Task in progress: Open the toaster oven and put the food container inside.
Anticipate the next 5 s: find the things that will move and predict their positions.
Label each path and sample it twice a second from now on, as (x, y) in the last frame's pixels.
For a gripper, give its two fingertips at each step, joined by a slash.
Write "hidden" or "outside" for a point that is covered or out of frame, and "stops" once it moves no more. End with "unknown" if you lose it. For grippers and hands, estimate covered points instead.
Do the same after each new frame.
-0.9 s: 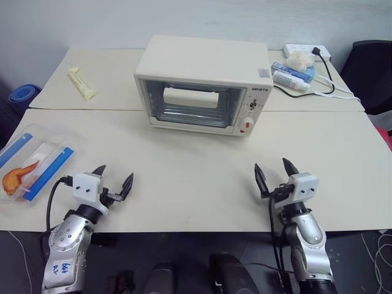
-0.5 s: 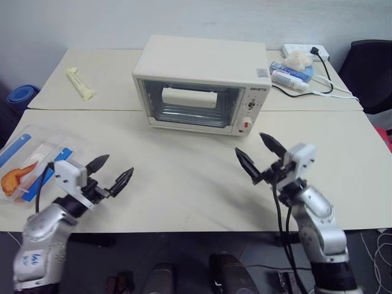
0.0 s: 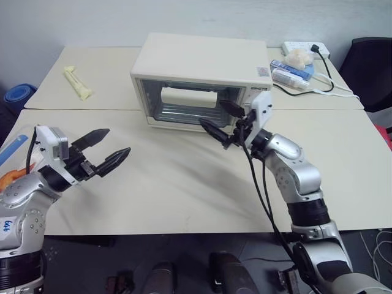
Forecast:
glass toaster oven door with white handle: (190, 104) (186, 124) (186, 134) (189, 145) (187, 151) stops
clear food container with blue clips and chicken wing: (31, 165) (31, 165) (31, 165) (31, 165) (31, 165) (31, 165) (31, 165) (28, 166) (24, 173) (62, 144) (155, 136)
left gripper: (110, 129)/(131, 148) (112, 127)/(130, 143) (122, 101)/(126, 104) (145, 131)/(147, 133) (151, 147)/(154, 151) (40, 182)/(44, 184) outside outside outside (31, 129)/(32, 132) (120, 118)/(122, 121)
right gripper: (199, 119)/(219, 101) (189, 157)/(208, 133) (199, 171)/(215, 146) (228, 187)/(245, 165) (240, 172)/(257, 148) (214, 170)/(227, 139) (204, 176)/(212, 139) (198, 186)/(204, 147) (197, 184)/(204, 146) (206, 180)/(215, 144) (232, 181)/(247, 150)

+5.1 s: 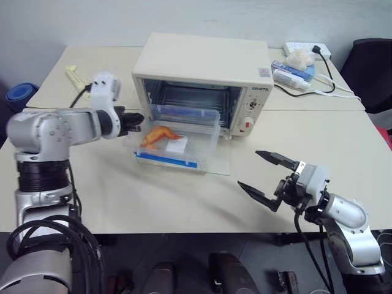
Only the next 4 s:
glass toaster oven door with white handle: (187, 152) (187, 152) (192, 152) (190, 152) (189, 150) (189, 150) (186, 151) (186, 127) (194, 104)
clear food container with blue clips and chicken wing: (175, 137) (187, 137) (193, 137) (192, 134) (193, 108) (194, 102) (190, 103) (190, 103) (194, 102)
left gripper: (142, 115)/(144, 118) (166, 109)/(167, 112) (126, 138)/(133, 151) (163, 153)/(165, 154) (163, 122)/(165, 124) (147, 133)/(151, 138) (138, 155)/(140, 188) (118, 135)/(130, 157) (108, 134)/(127, 154)
right gripper: (238, 181)/(255, 151) (240, 181)/(262, 153) (219, 190)/(224, 178) (203, 166)/(205, 164) (205, 132)/(207, 130) (228, 140)/(229, 138) (239, 167)/(241, 165) (230, 137)/(232, 135) (241, 125)/(246, 116)

